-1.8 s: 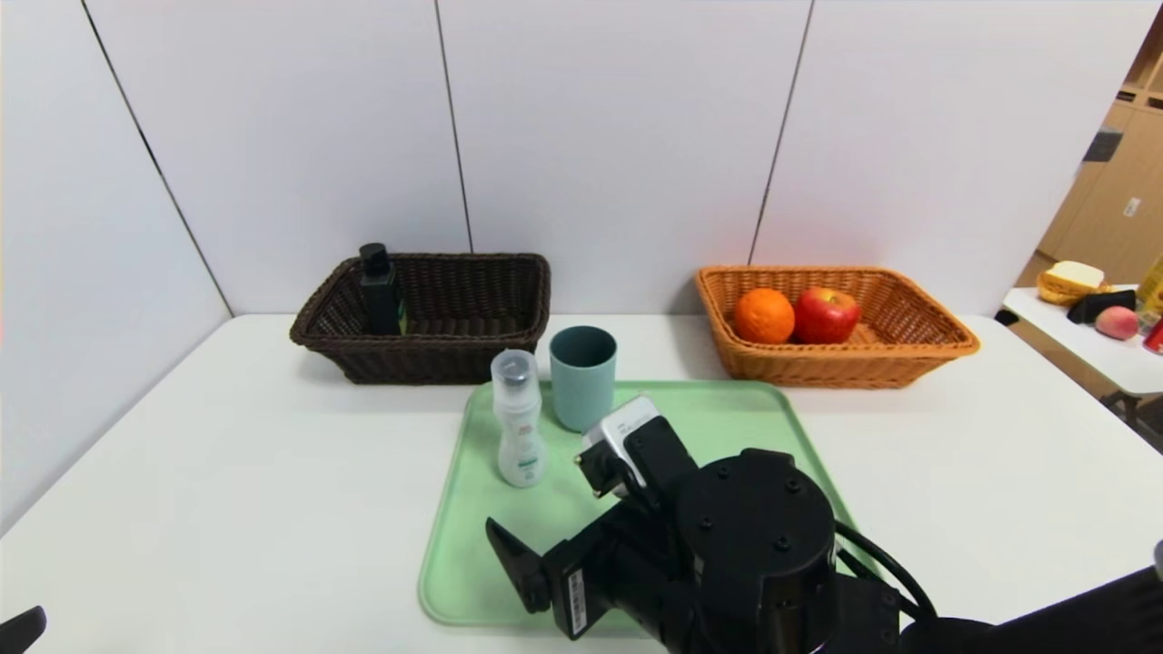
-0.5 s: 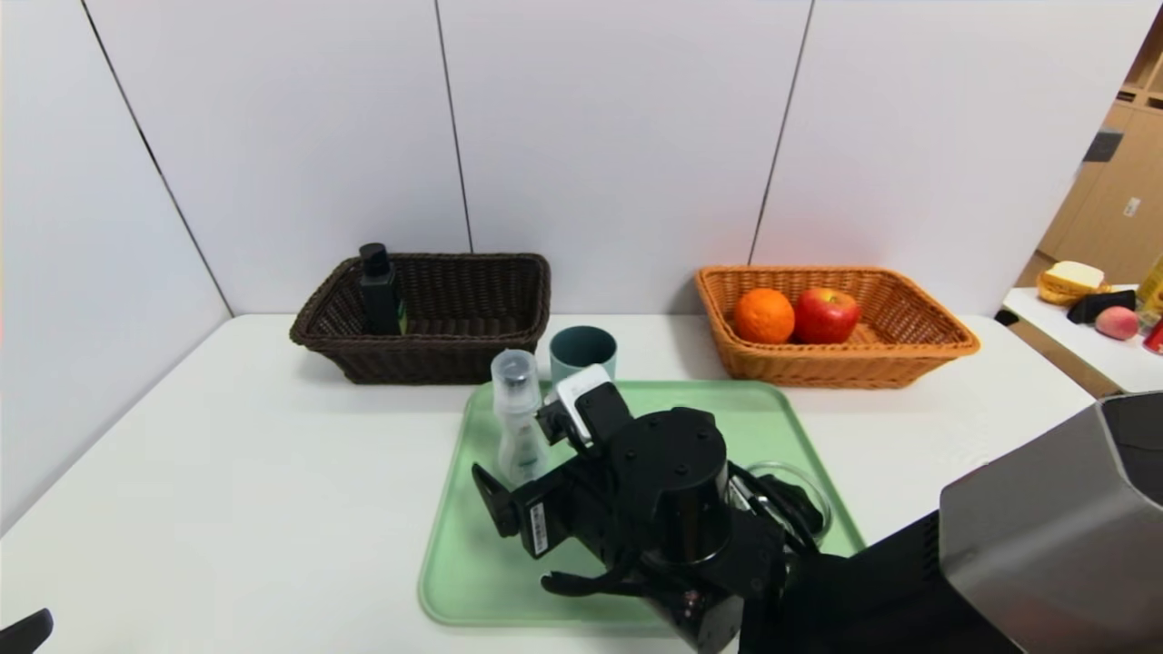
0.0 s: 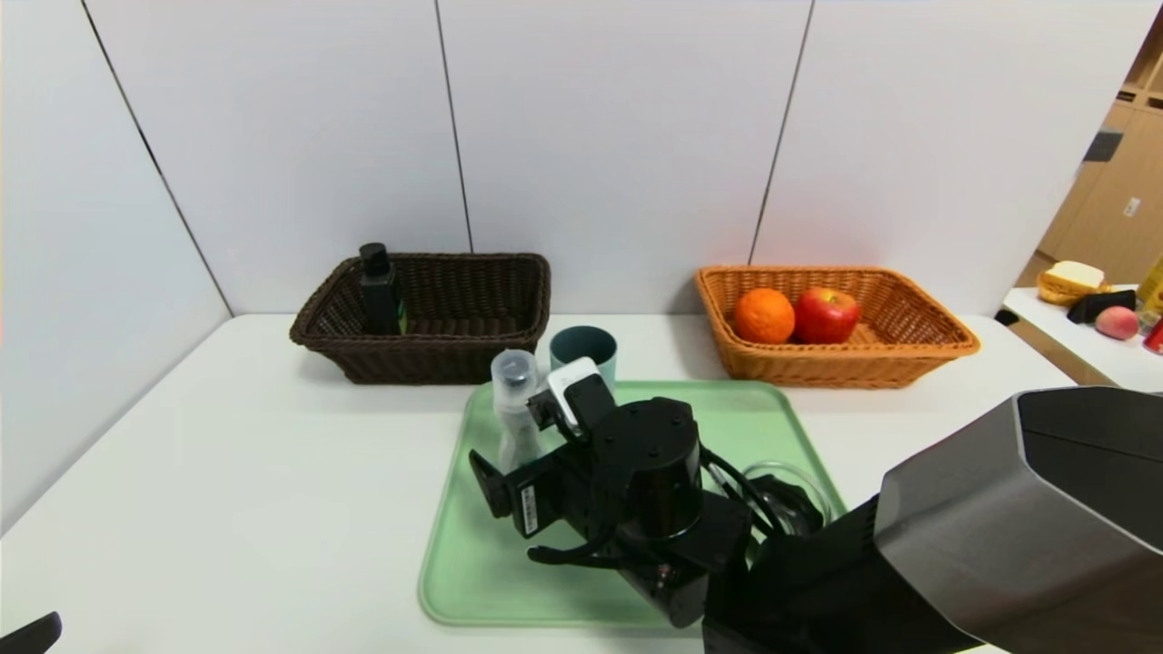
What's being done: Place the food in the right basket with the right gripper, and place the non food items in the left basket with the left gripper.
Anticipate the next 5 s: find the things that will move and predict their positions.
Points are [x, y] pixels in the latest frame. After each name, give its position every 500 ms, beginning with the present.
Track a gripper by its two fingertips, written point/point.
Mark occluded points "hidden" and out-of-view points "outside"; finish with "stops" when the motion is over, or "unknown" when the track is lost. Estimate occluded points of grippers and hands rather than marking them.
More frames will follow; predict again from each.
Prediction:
white bottle with clear cap: [518, 420] [518, 420] [518, 420] [509, 413] [496, 366] [499, 222] [531, 222] [514, 222] [490, 255] [466, 290] [442, 325]
robot's left gripper: outside/[43, 626] outside/[46, 628] outside/[48, 632] outside/[54, 639] outside/[56, 647] outside/[53, 649] outside/[51, 652] outside outside outside outside
robot's right gripper: [484, 457]/[567, 413] [472, 449]/[555, 406] [473, 441]/[540, 408] [490, 424]/[515, 412] [481, 389]/[509, 377] [473, 233]/[503, 227] [511, 224]/[536, 220] [499, 225]/[523, 221] [492, 234]/[515, 231] [496, 252]/[519, 248] [485, 251]/[537, 242]

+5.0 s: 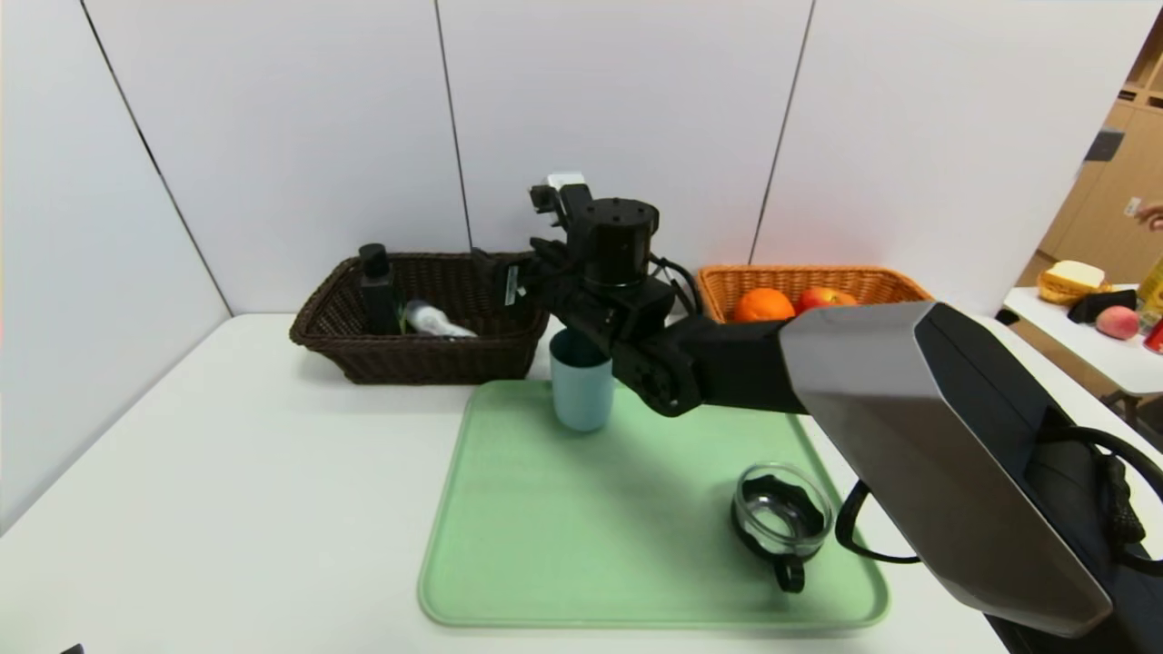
robot's left gripper: outside outside/[75, 408] [200, 274]/[308, 260] [391, 368]/[482, 382] [448, 411]/[538, 439] [483, 418]/[568, 447] [515, 419]/[598, 449] [537, 403]/[620, 431] [548, 386]/[628, 409] [548, 370]/[626, 388] [556, 364]/[632, 381]
robot's right gripper: [485, 251]/[537, 242] [505, 155]/[579, 154] [638, 108]/[723, 110] [700, 125]/[792, 127] [788, 161]/[879, 151] [846, 193]/[939, 185] [853, 218]/[946, 209] [848, 226]/[939, 216] [842, 236]/[931, 226] [833, 243]/[919, 233] [827, 244]/[911, 233]

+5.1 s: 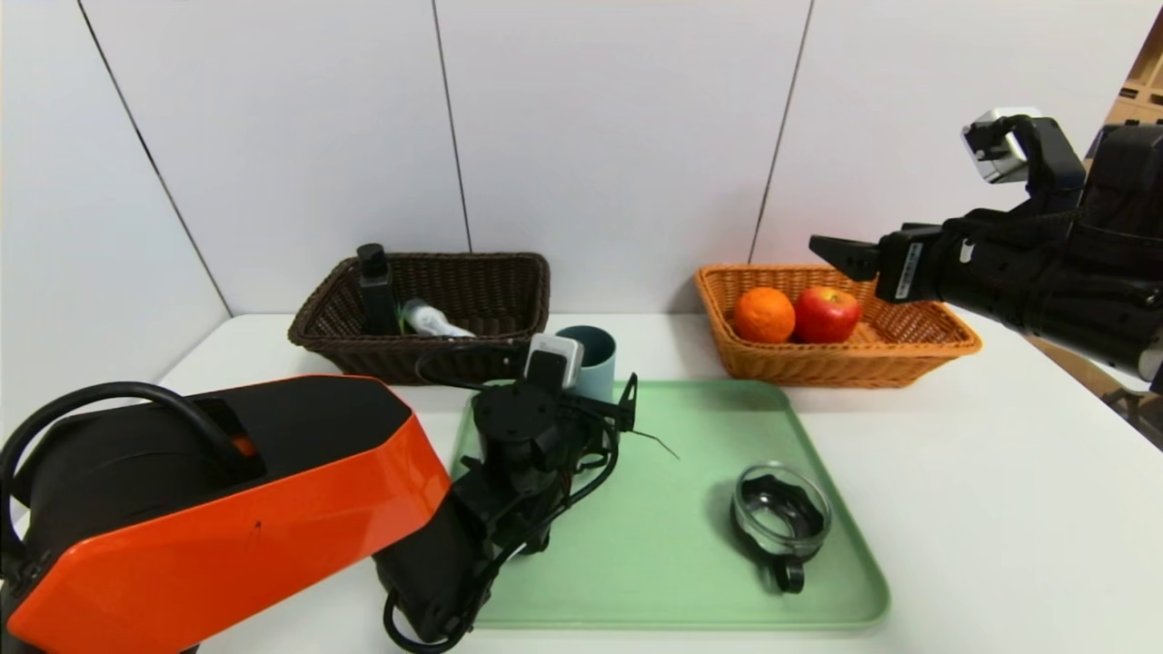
light blue plastic cup: [583, 378] [583, 378] [587, 377] [593, 361] [522, 245] [473, 199] [453, 232] [456, 253] [464, 274] [467, 286] [469, 294]
robot's left gripper: [557, 364]/[633, 381] [558, 367]/[634, 384] [569, 368]/[620, 380] [582, 361]/[634, 375] [559, 243]/[621, 246] [447, 193]/[504, 191] [436, 228]/[485, 226] [444, 251]/[488, 249] [448, 270]/[491, 269] stops
robot's right gripper: [826, 244]/[910, 233] [825, 249]/[907, 237] [822, 257]/[903, 245] [820, 252]/[902, 240] [820, 253]/[901, 241] [841, 288]/[923, 277] [878, 328]/[965, 317] [886, 320]/[974, 309] [888, 319]/[976, 309] [887, 320]/[975, 310] [886, 330]/[973, 319]

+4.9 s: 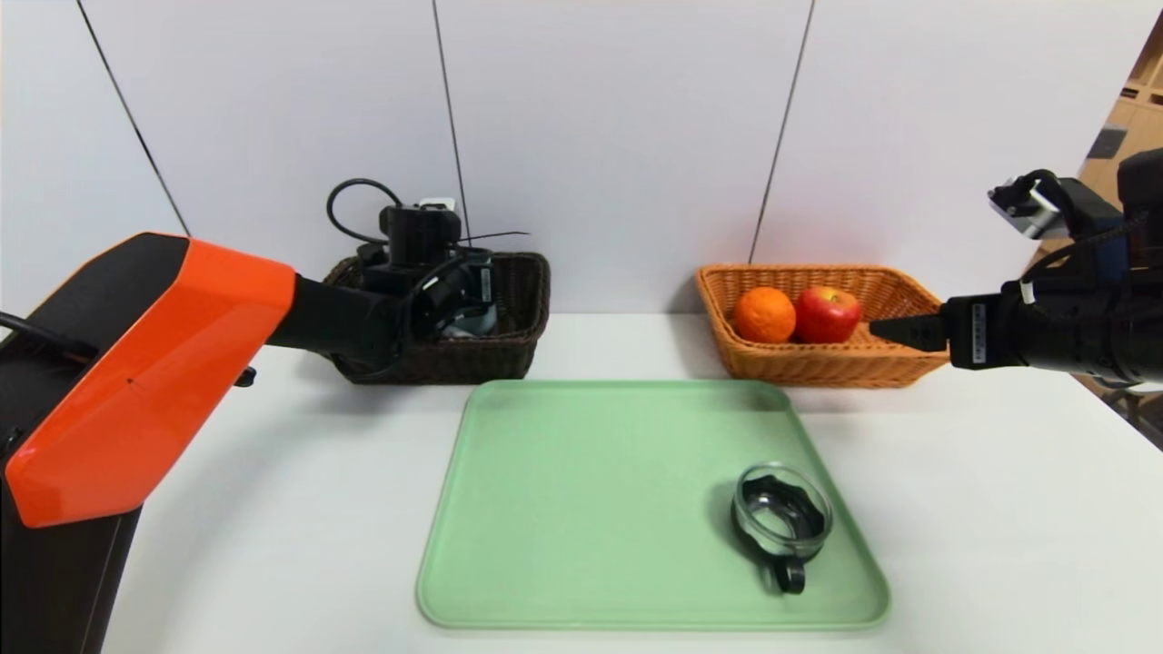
robot's left gripper: [446, 275]/[496, 274] [436, 246]/[497, 244] [473, 242]/[559, 221] [545, 330]/[651, 325] [626, 377]/[743, 396] [661, 429]/[780, 470] [686, 443]/[798, 483] [687, 461]/[790, 505] [685, 459]/[783, 503] [716, 479]/[759, 499] [741, 485]/[746, 487]
robot's right gripper: [886, 328]/[973, 317] [886, 333]/[974, 323] [886, 349]/[973, 338] [888, 348]/[976, 337] [895, 352]/[984, 342] [907, 365]/[998, 358] [925, 391]/[1018, 382] [932, 403]/[1027, 394] [932, 413]/[1026, 403] stops

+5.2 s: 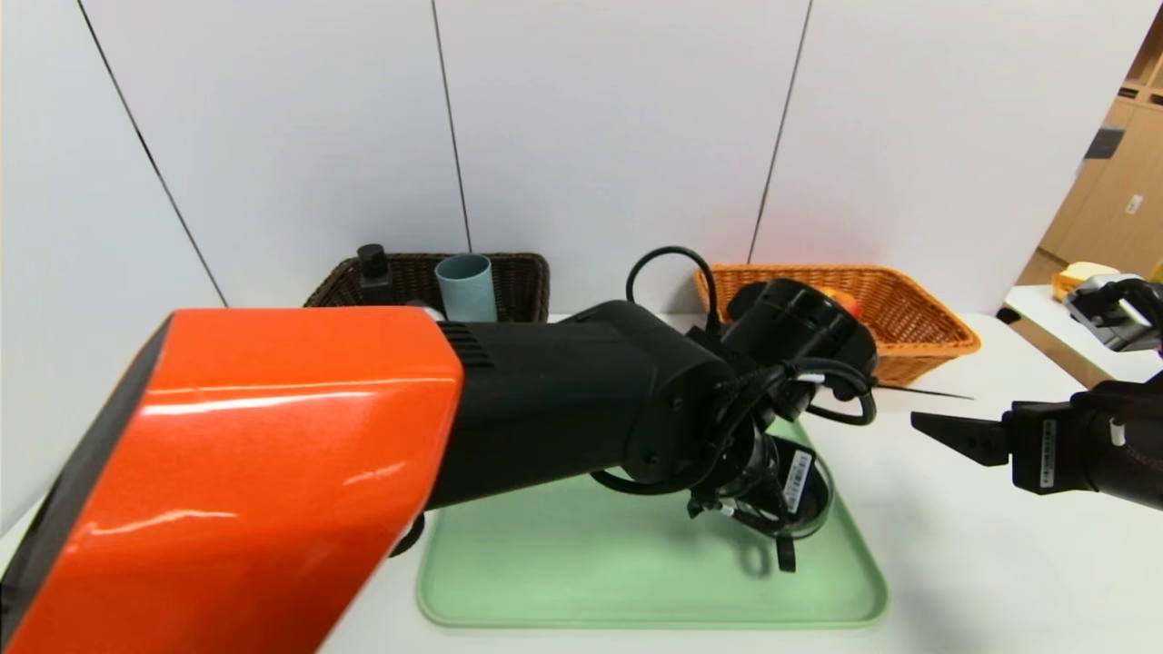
glass cup with black handle: [783, 496] [739, 353] [555, 237] [472, 242] [470, 271] [474, 292] [476, 304] [483, 315] [496, 325] stops
robot's left gripper: [739, 468]/[744, 470] [706, 360]/[712, 360] [504, 214]/[509, 213] [439, 242]/[443, 241] [445, 277]/[448, 276] [447, 295]/[451, 294] [453, 310]/[456, 309] [448, 309]/[454, 307] [419, 299]/[466, 286] [321, 196]/[405, 178] outside/[61, 208]
robot's right gripper: [926, 421]/[1019, 409] [924, 421]/[1017, 409] [925, 419]/[1018, 407] [927, 411]/[1021, 399] [929, 411]/[1023, 400] [928, 412]/[1021, 400] [929, 413]/[1023, 402] [930, 413]/[1024, 403] [933, 411]/[1028, 400] [984, 387]/[1085, 374] [1134, 531]/outside

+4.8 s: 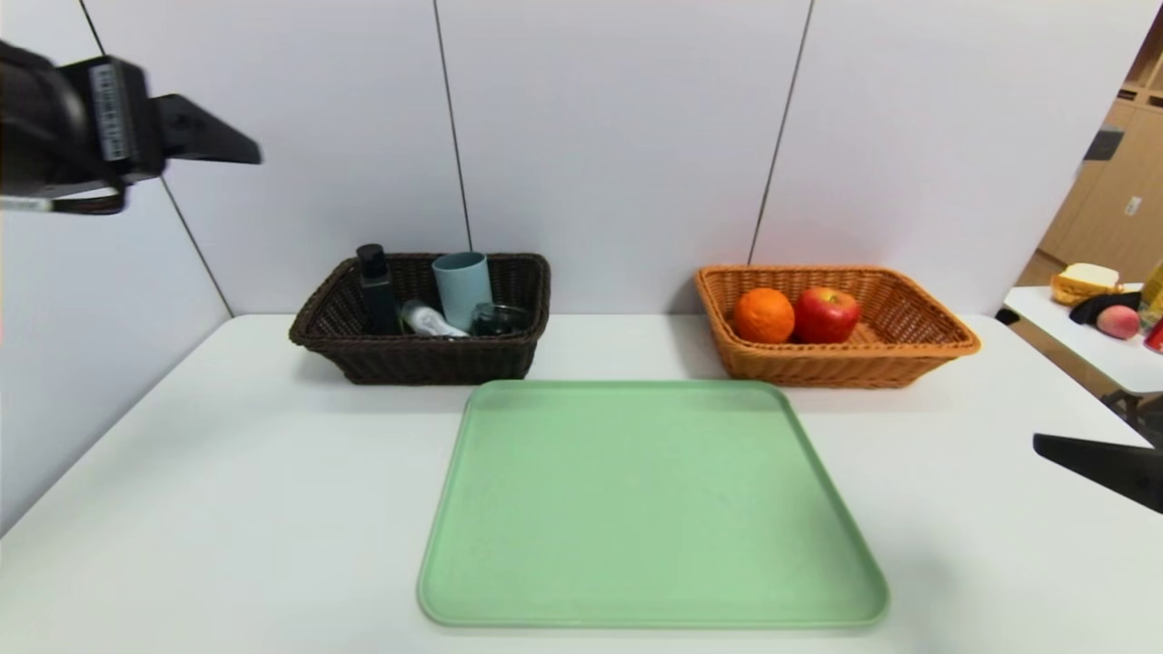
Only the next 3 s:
robot's left gripper: [112, 180]/[233, 158] outside outside outside outside outside outside
robot's right gripper: [1058, 452]/outside outside outside outside outside outside outside

